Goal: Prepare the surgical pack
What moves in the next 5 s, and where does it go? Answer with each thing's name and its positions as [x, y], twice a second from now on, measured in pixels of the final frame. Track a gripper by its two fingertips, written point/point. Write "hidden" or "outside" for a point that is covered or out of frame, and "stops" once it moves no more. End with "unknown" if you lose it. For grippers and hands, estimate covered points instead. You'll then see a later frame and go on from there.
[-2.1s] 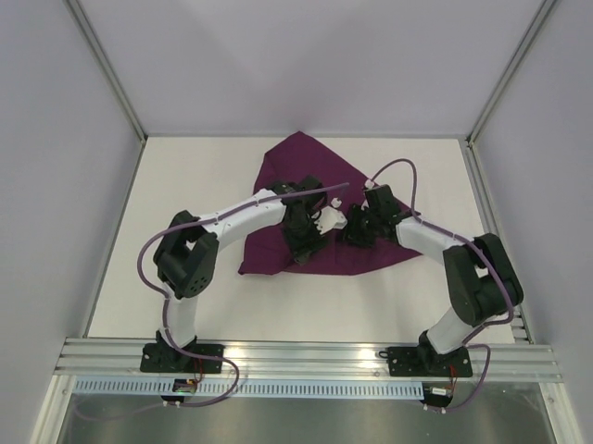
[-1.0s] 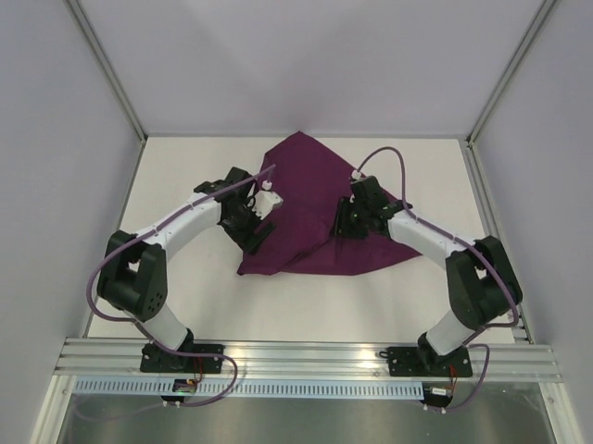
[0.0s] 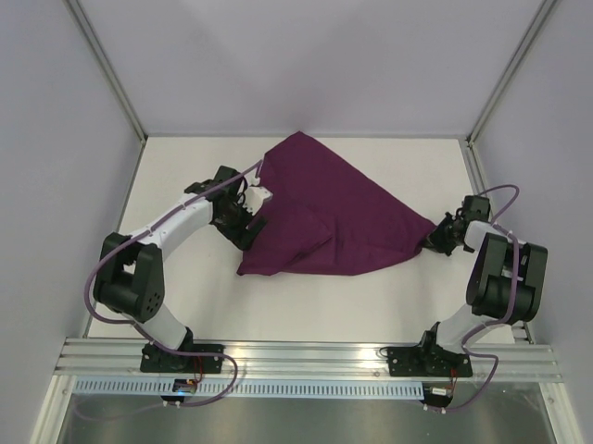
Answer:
purple surgical wrap cloth: [322, 219] [310, 216] [297, 213] [293, 213] stops
robot's left gripper: [233, 233]/[250, 249] [235, 237]/[251, 251] [239, 239]/[253, 252] [234, 238]/[251, 251] [224, 232]/[243, 244] [237, 227]/[251, 234] [245, 233]/[245, 233] [240, 236]/[240, 236] [235, 241]/[239, 243] [239, 191]/[251, 198] [251, 197]/[265, 202]
robot's right gripper: [421, 244]/[421, 244] [365, 224]/[365, 224] [272, 231]/[272, 231] [260, 233]/[260, 233] [249, 237]/[257, 240] [284, 213]/[296, 216] [329, 246]/[340, 249] [320, 254]/[329, 257] [319, 251]/[331, 254] [325, 190]/[337, 196] [318, 192]/[325, 196]

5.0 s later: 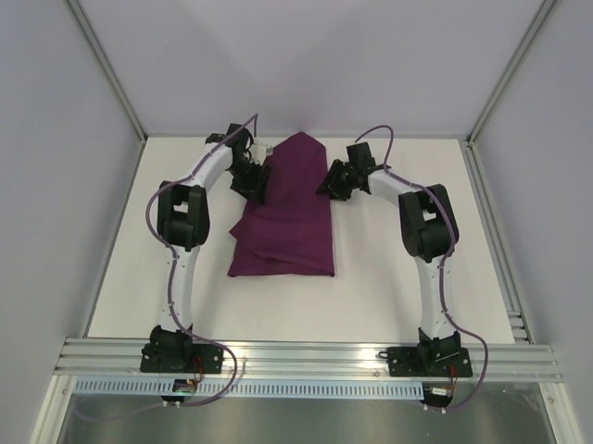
purple surgical wrap cloth: [289, 213] [289, 211] [289, 211] [289, 212] [286, 215] [286, 226] [286, 236] [286, 244] stops
robot's left gripper: [251, 199]/[265, 203] [254, 195]/[263, 197] [251, 191]/[257, 192] [255, 188]/[255, 188] [250, 186]/[250, 186] [247, 201]/[247, 201] [248, 214]/[248, 214] [243, 231]/[249, 235] [251, 199]/[262, 203] [264, 202]/[264, 202] [262, 205]/[262, 205]
robot's right gripper: [318, 192]/[326, 197] [319, 187]/[320, 187] [319, 187]/[319, 187] [317, 180]/[317, 180] [317, 181]/[317, 181] [320, 199]/[320, 199] [318, 217]/[318, 217] [316, 234]/[317, 234] [317, 235]/[317, 235] [315, 234]/[320, 234] [314, 201]/[330, 204]

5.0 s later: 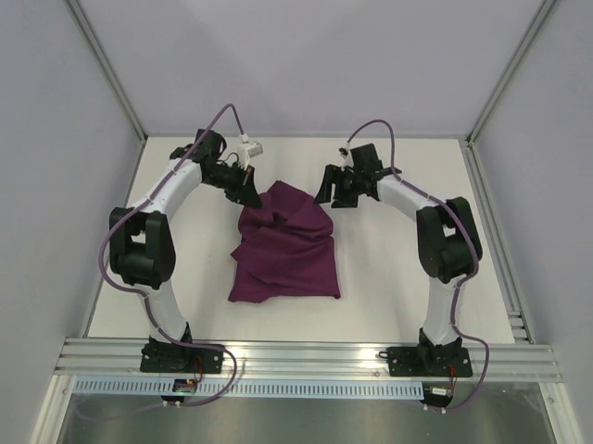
purple surgical wrap cloth: [285, 246] [285, 247] [286, 247] [286, 246] [285, 256] [289, 273] [287, 282] [289, 282] [290, 282] [288, 281] [288, 275]
robot's left gripper: [262, 205]/[262, 205] [262, 209]/[262, 209] [260, 212]/[260, 212] [256, 215]/[256, 215] [251, 220]/[257, 228] [250, 222]/[257, 234] [270, 230]/[276, 245] [283, 248]/[286, 259] [271, 263]/[272, 266] [247, 285]/[246, 297] [230, 259]/[238, 281]
robot's right gripper: [315, 203]/[331, 206] [298, 199]/[312, 205] [295, 203]/[295, 203] [300, 187]/[300, 187] [297, 235]/[297, 235] [299, 289]/[299, 289] [299, 313]/[304, 305] [317, 298]/[328, 287] [331, 279]/[342, 279] [328, 280]/[333, 281] [325, 259]/[328, 260]

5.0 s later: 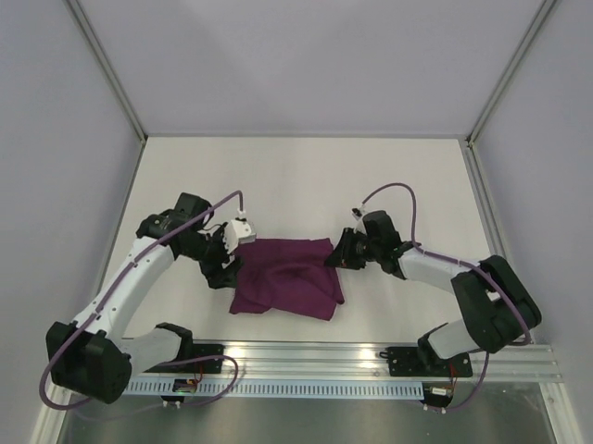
robot's left gripper: [230, 263]/[237, 286] [235, 244]/[248, 259] [240, 257]/[244, 261] [240, 261]/[240, 261] [236, 253]/[245, 273] [308, 295]/[293, 326] [319, 302]/[311, 314] [314, 315]/[314, 315] [297, 355]/[297, 355] [309, 322]/[294, 350] [260, 270]/[262, 304]
robot's right gripper: [326, 262]/[328, 263] [325, 240]/[335, 242] [326, 251]/[329, 252] [333, 252]/[333, 252] [337, 266]/[345, 268] [343, 288]/[350, 291] [339, 287]/[345, 289] [336, 285]/[337, 285] [336, 283]/[336, 283] [339, 276]/[344, 278] [332, 267]/[346, 269]

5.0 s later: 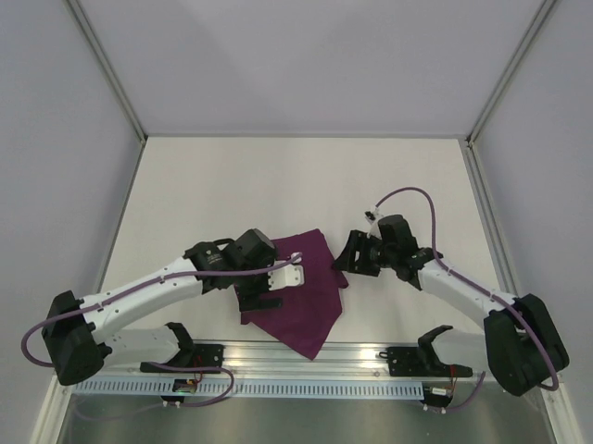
purple surgical wrap cloth: [288, 287] [287, 277] [284, 259] [283, 253] [283, 253] [283, 253] [283, 253] [282, 250] [281, 247] [280, 244] [276, 243]
robot's left gripper: [260, 270]/[262, 304] [252, 271]/[256, 303] [248, 244]/[257, 273] [242, 252]/[250, 282] [247, 265]/[251, 293] [249, 270]/[251, 280] [253, 267]/[255, 281] [254, 271]/[254, 272] [254, 268]/[254, 270] stops
robot's right gripper: [332, 267]/[346, 270] [330, 269]/[333, 270] [323, 238]/[329, 241] [322, 254]/[329, 256] [297, 283]/[298, 283] [292, 286]/[292, 286] [292, 287]/[293, 288] [278, 285]/[279, 285] [264, 270]/[265, 271] [261, 260]/[261, 260] [258, 253]/[259, 253]

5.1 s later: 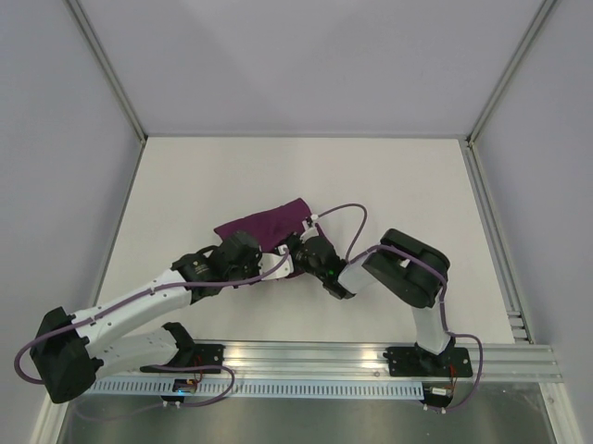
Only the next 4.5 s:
purple surgical wrap cloth: [275, 242] [265, 241] [260, 241] [259, 241] [259, 241] [259, 241] [259, 243] [259, 244] [265, 245] [271, 245]
robot's left gripper: [253, 266]/[253, 267] [253, 265]/[253, 266] [252, 267]/[253, 271] [265, 246]/[269, 275] [273, 240]/[278, 259] [271, 237]/[278, 257] [267, 255]/[271, 270] [267, 258]/[271, 274] [260, 266]/[263, 280] [245, 272]/[249, 295]
robot's right gripper: [258, 252]/[259, 252] [275, 233]/[276, 234] [288, 220]/[289, 222] [288, 229]/[289, 230] [286, 235]/[287, 236] [282, 236]/[283, 237] [306, 240]/[307, 242] [300, 224]/[305, 230] [310, 238]/[310, 238] [326, 241]/[336, 248]

